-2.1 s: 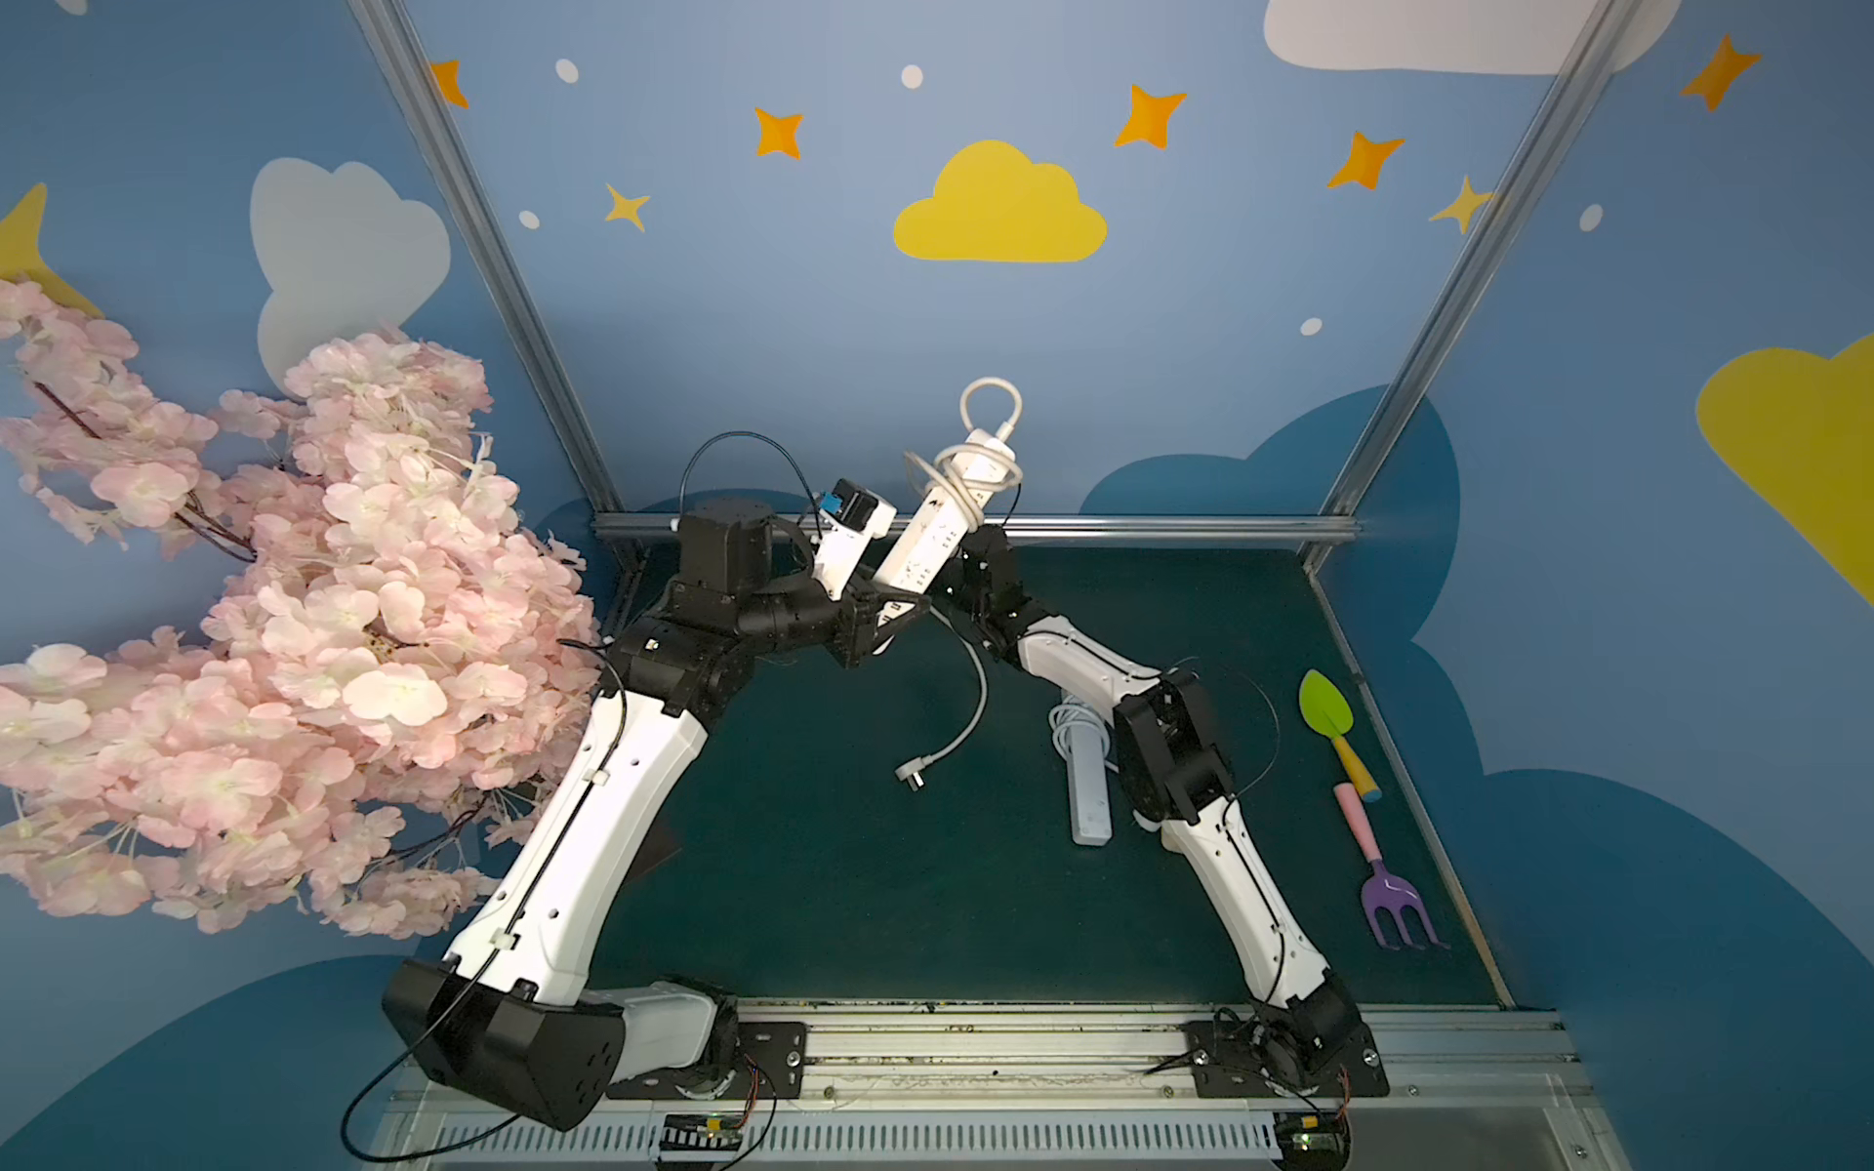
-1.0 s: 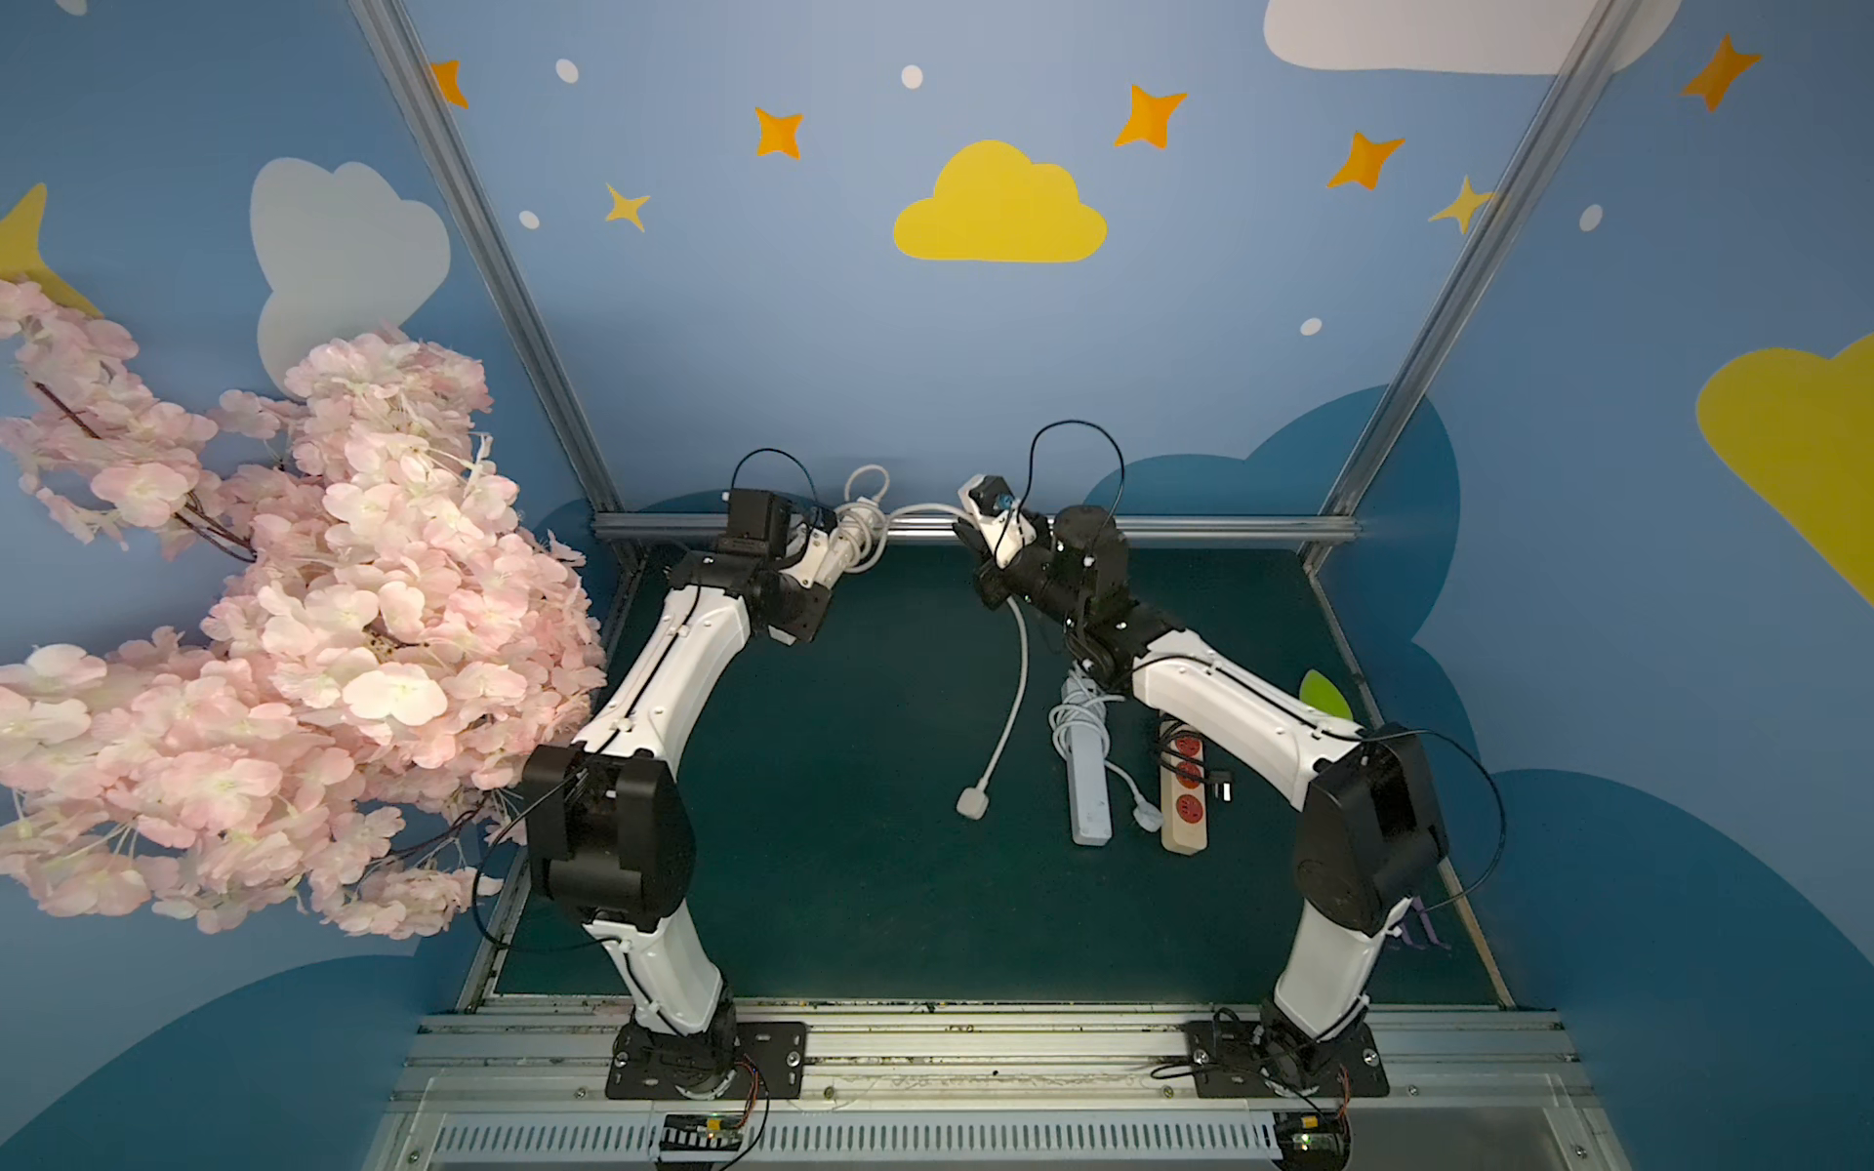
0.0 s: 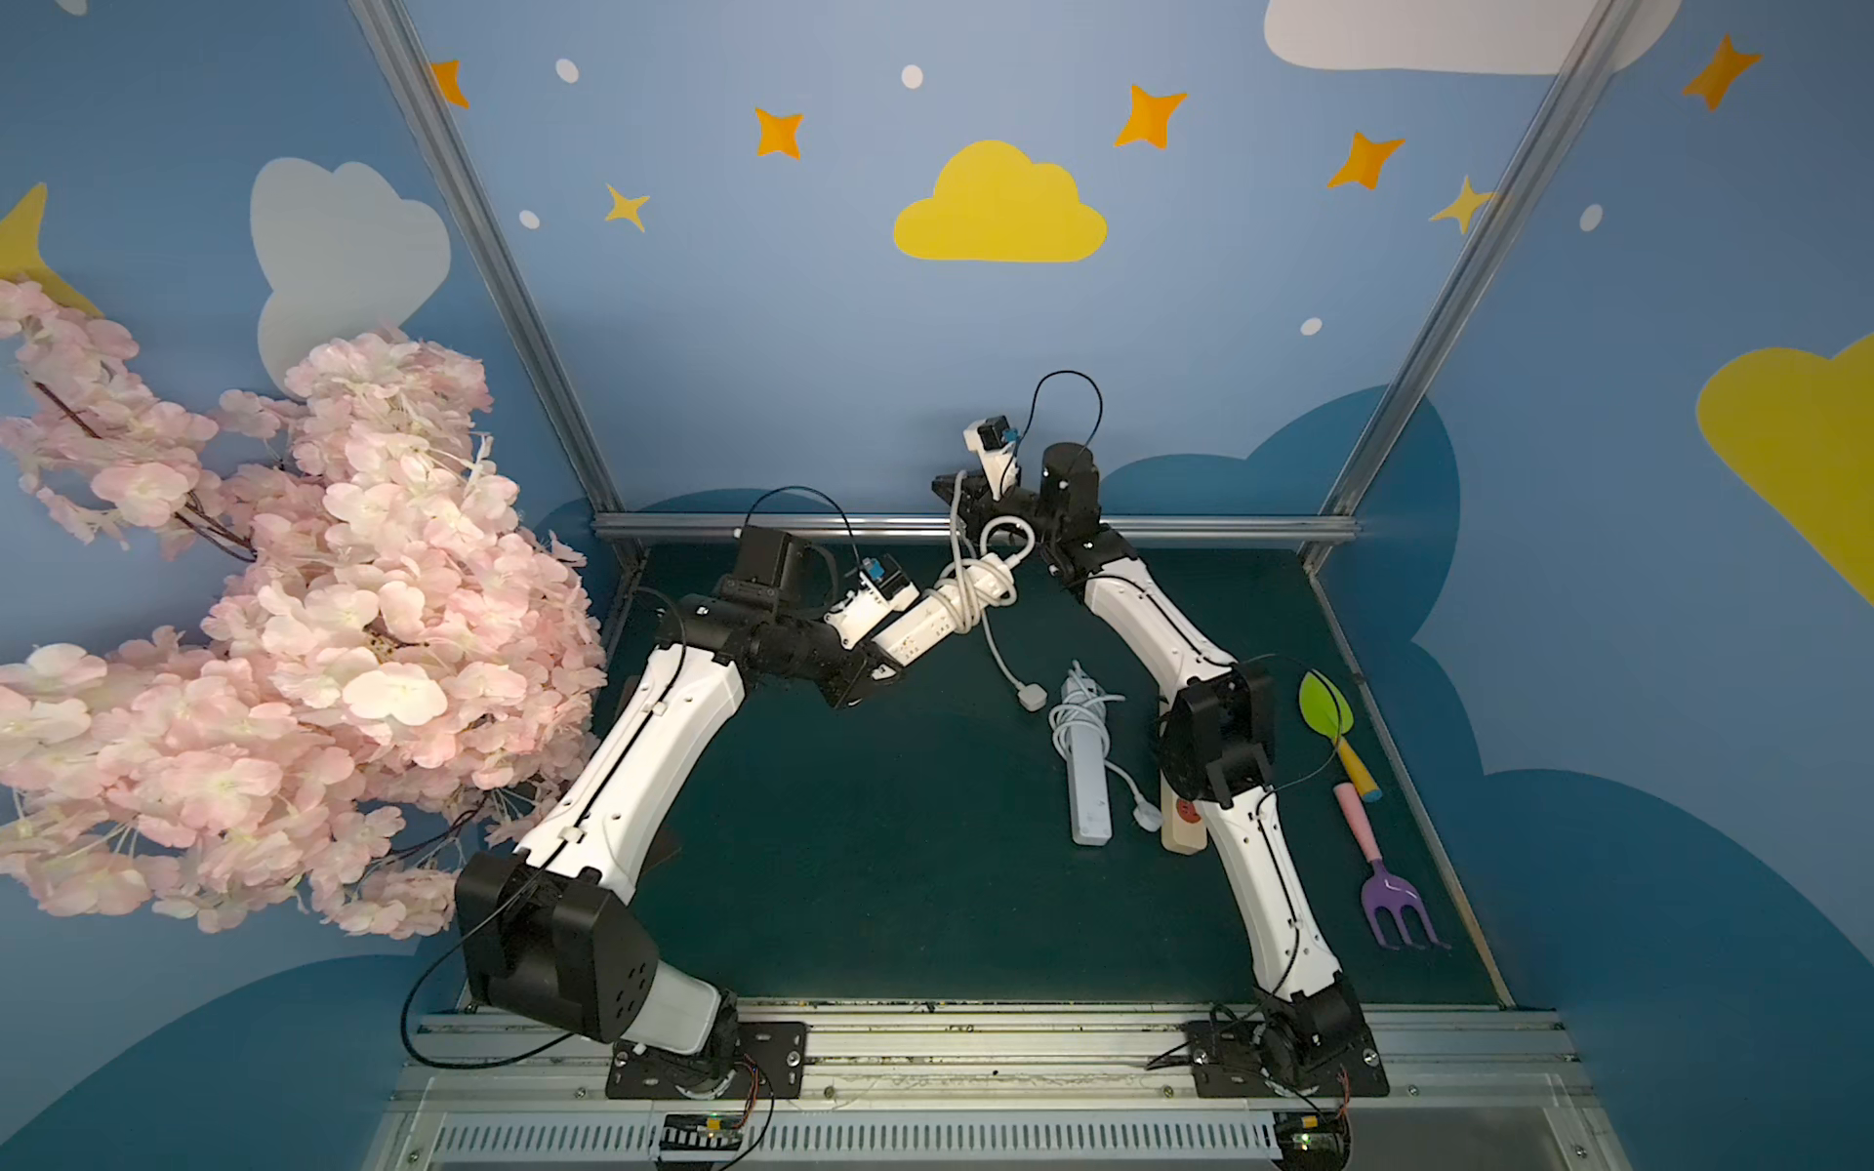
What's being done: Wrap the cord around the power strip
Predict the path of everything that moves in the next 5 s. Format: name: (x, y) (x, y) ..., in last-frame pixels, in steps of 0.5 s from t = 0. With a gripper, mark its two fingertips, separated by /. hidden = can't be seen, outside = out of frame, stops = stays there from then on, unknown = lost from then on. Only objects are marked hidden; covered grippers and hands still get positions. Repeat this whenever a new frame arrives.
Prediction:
white power strip with white cord: (934, 615) (938, 591) (930, 567) (872, 545) (820, 561) (866, 634) (914, 663) (901, 670) (908, 652) (935, 645) (950, 614)
left gripper: (899, 665)/(881, 650) (915, 645)/(893, 644) (917, 626)/(895, 636) (868, 602)/(846, 607) (820, 603)/(793, 595) (861, 661)/(835, 646) (897, 698)/(873, 678) (886, 700)/(862, 683) (892, 688)/(868, 673) (914, 695)/(891, 680) (932, 673)/(908, 670)
right gripper: (937, 483)/(943, 498) (918, 526)/(924, 541) (903, 561)/(909, 575) (892, 624)/(900, 639) (893, 637)/(904, 652) (912, 589)/(924, 603) (944, 569)/(956, 583) (965, 549)/(976, 564) (945, 513)/(954, 530) (951, 500)/(959, 515) (974, 529)/(980, 544)

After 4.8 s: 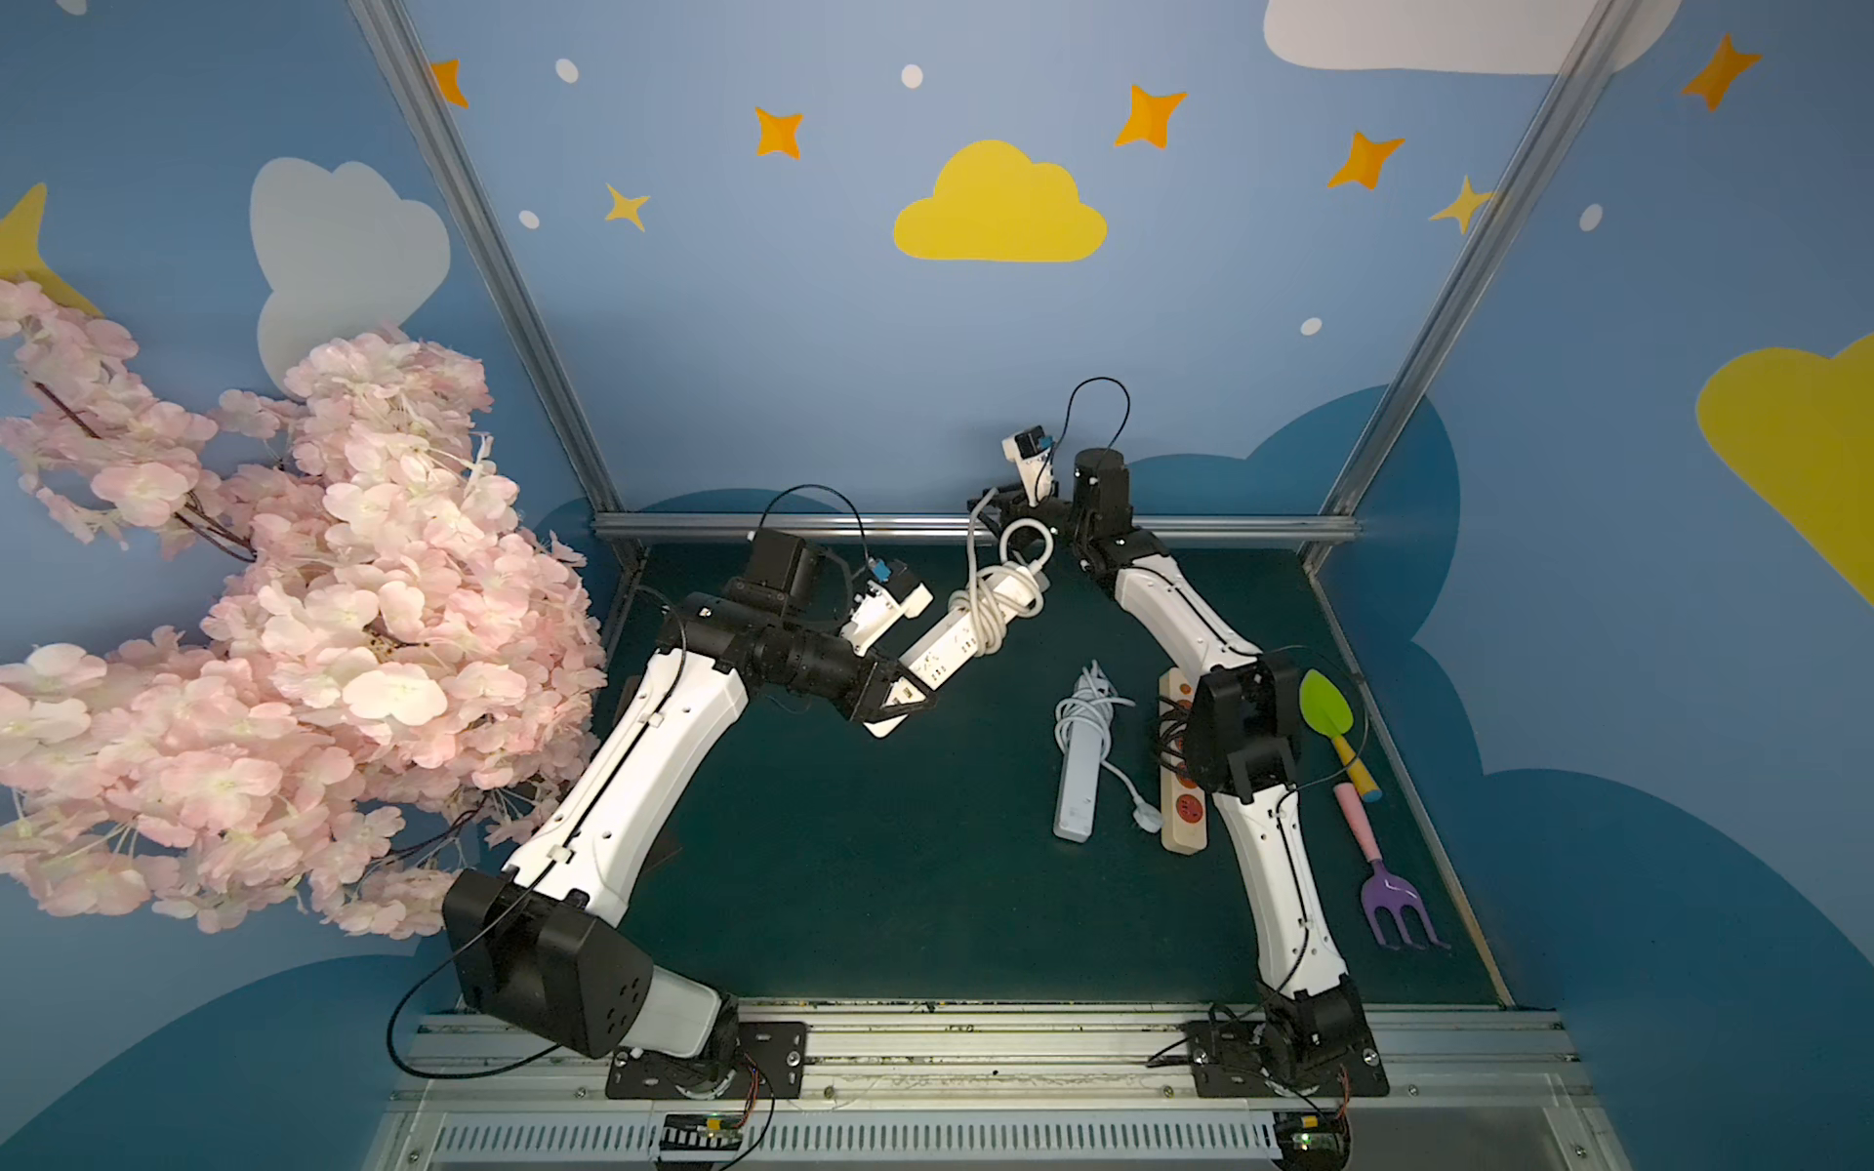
white power strip with white cord: (955, 638) (943, 577) (924, 554) (875, 564) (814, 585) (942, 670) (946, 693) (966, 690) stops
left gripper: (928, 697)/(905, 685) (937, 638)/(914, 647) (921, 608)/(900, 624) (873, 605)/(849, 612) (814, 612)/(785, 603) (918, 697)/(894, 679) (920, 716)/(896, 699) (935, 721)/(913, 701) (946, 730)/(924, 711) stops
right gripper: (981, 504)/(987, 518) (963, 568)/(969, 583) (931, 586)/(937, 601) (930, 632)/(938, 646) (940, 688)/(952, 700) (992, 598)/(1004, 612) (1004, 578)/(1016, 592) (1011, 573)/(1021, 588) (1008, 586)/(1017, 600) (1011, 576)/(1018, 592) (1002, 564)/(1003, 585)

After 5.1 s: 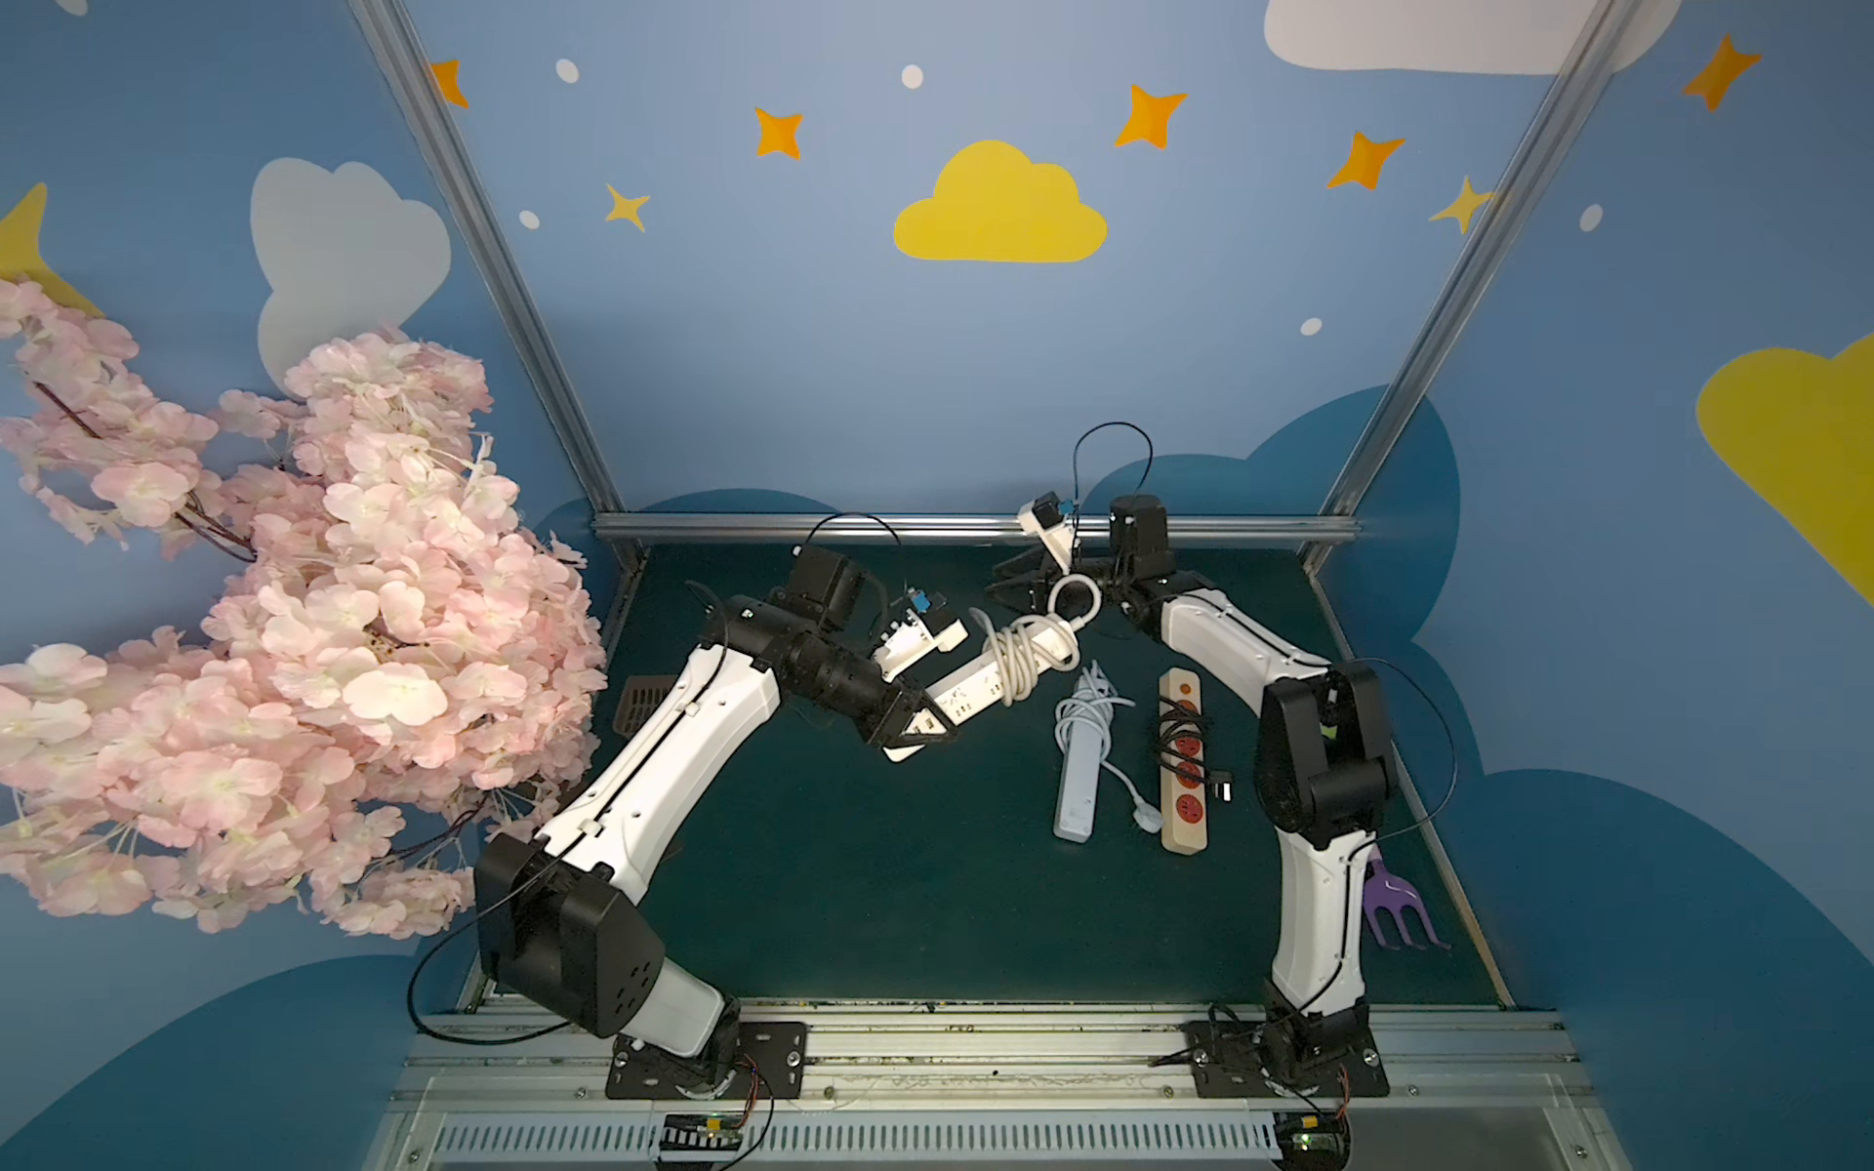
white power strip with white cord: (981, 682) (978, 647) (975, 615) (979, 609) (975, 596) (935, 594) (926, 658) (935, 699) (943, 740) (946, 769) (946, 770)
left gripper: (952, 726)/(928, 714) (952, 700)/(928, 697) (955, 670)/(931, 676) (959, 664)/(935, 674) (956, 650)/(933, 661) (927, 640)/(903, 646) (925, 693)/(895, 681) (941, 728)/(910, 715) (958, 764)/(924, 750) (964, 792)/(929, 778) (961, 796)/(926, 781)
right gripper: (993, 568)/(990, 591) (1031, 612)/(1031, 632) (1007, 621)/(1007, 638) (995, 619)/(991, 638) (983, 623)/(977, 644) (956, 668)/(951, 692) (966, 711)/(966, 734) (983, 708)/(987, 731) (1001, 705)/(1008, 728) (1013, 673)/(1022, 694) (980, 670)/(989, 691)

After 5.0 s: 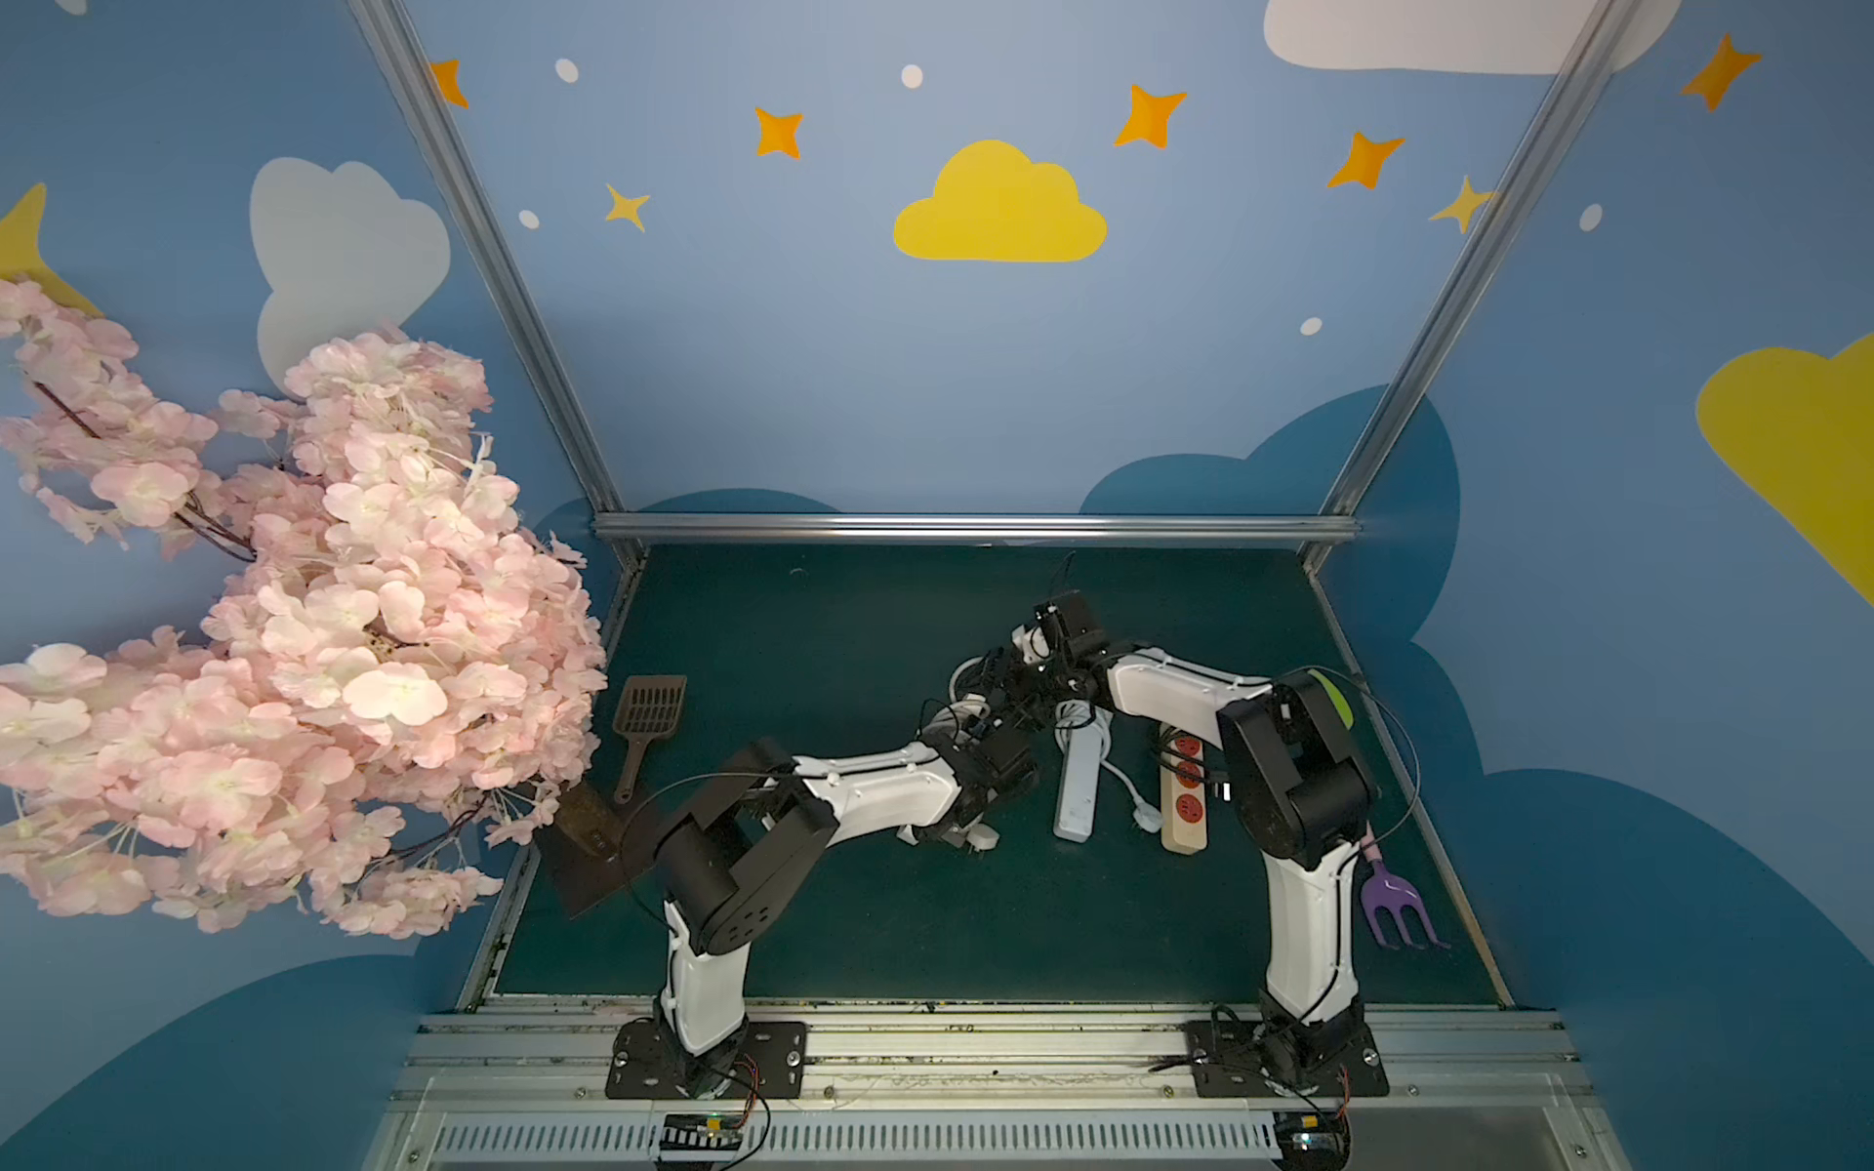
left gripper: (960, 796)/(925, 782) (957, 805)/(922, 793) (960, 815)/(927, 813) (958, 828)/(928, 831) (951, 838)/(921, 834) (946, 840)/(914, 834) (943, 823)/(905, 820) (931, 767)/(905, 758) (851, 745)/(778, 742) (799, 734)/(720, 740) (792, 738)/(764, 761)
right gripper: (978, 670)/(987, 691) (957, 685)/(966, 703) (955, 697)/(964, 712) (952, 700)/(961, 714) (949, 689)/(958, 703) (966, 665)/(975, 676) (995, 653)/(998, 673) (1022, 650)/(1025, 673) (1141, 670)/(1142, 701) (1212, 693)/(1212, 730) (1212, 721)/(1210, 760)

